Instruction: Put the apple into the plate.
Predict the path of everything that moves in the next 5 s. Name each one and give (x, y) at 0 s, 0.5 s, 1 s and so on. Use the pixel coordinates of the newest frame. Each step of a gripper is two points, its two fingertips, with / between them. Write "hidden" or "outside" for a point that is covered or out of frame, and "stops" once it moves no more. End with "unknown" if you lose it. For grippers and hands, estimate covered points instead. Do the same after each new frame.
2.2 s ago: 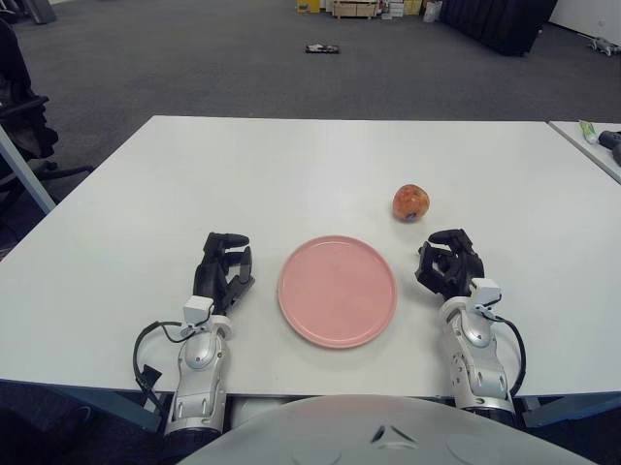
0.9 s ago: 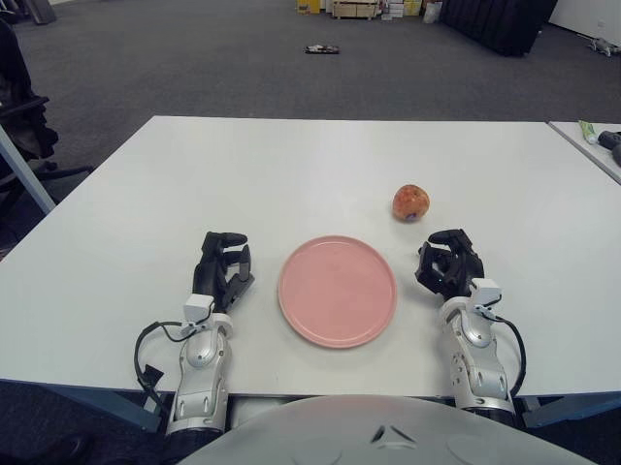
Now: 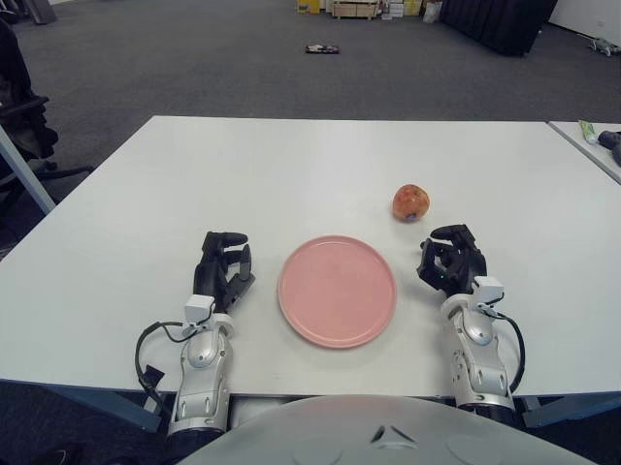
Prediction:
right gripper: (428, 239)/(432, 234) (423, 221)/(434, 213) (412, 209)/(434, 179) (401, 208)/(431, 162) (395, 209)/(425, 163) (389, 211)/(419, 163) (385, 213)/(415, 167) (384, 214)/(413, 171) (384, 212)/(413, 171) (389, 214)/(416, 173) (395, 216)/(416, 177)

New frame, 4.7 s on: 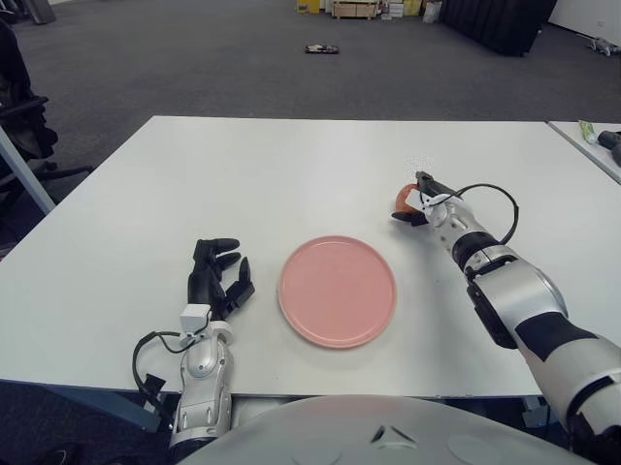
red apple: (413, 201) (416, 202) (418, 202) (419, 202) (420, 203) (421, 203) (424, 203) (422, 199) (419, 193) (414, 187) (397, 184)
left gripper: (245, 258)/(239, 243) (243, 258)/(236, 243) (240, 258)/(233, 243) (239, 258)/(230, 243) (238, 258)/(229, 242) (236, 257)/(228, 242) stops
right gripper: (392, 215)/(417, 174) (397, 217)/(416, 179) (402, 218)/(417, 182) (407, 219)/(418, 182) (409, 223)/(417, 182) (410, 223)/(419, 182) (410, 221)/(424, 183) (407, 213)/(425, 179) (402, 203)/(425, 174) (396, 195)/(420, 170) (384, 198)/(396, 165)

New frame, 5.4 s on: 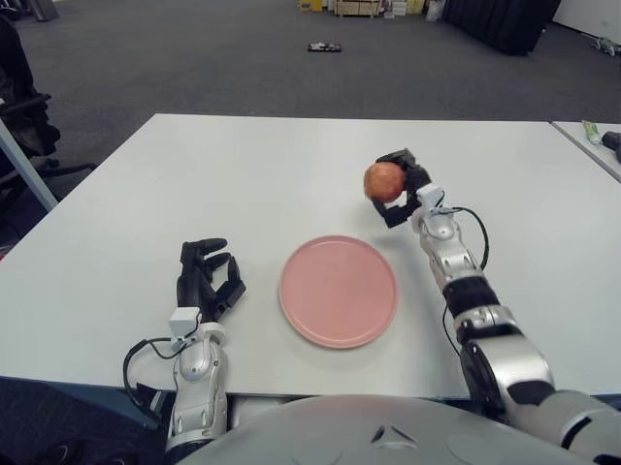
red apple: (384, 182) (365, 210) (345, 238) (330, 261) (329, 261) (338, 270) (337, 273) (337, 276) (338, 279) stops
right gripper: (374, 200)/(377, 161) (359, 232)/(353, 191) (344, 264)/(328, 220) (332, 290)/(308, 244) (334, 288)/(307, 245) (343, 298)/(314, 253) (352, 304)/(318, 236) (360, 310)/(322, 219) (367, 275)/(366, 186) (392, 237)/(414, 171) (425, 224)/(438, 183)

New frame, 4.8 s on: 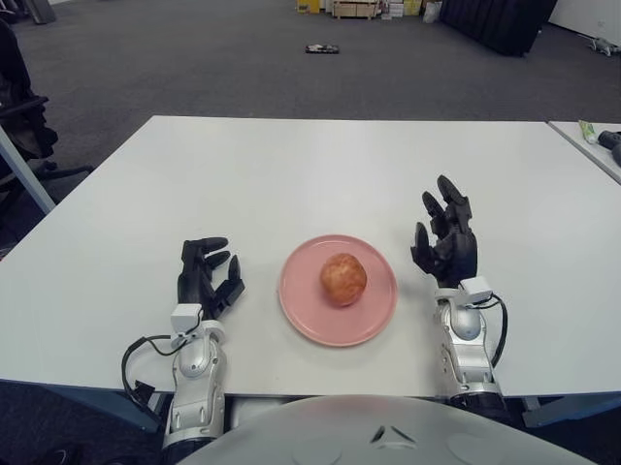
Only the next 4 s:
right gripper: (419, 223)/(441, 176) (434, 226)/(434, 194) (428, 235)/(429, 223) (417, 238)/(420, 232) (412, 241)/(414, 238) (412, 242)/(414, 238) (413, 242)/(415, 238) (417, 243)/(419, 239) (423, 242)/(426, 238)

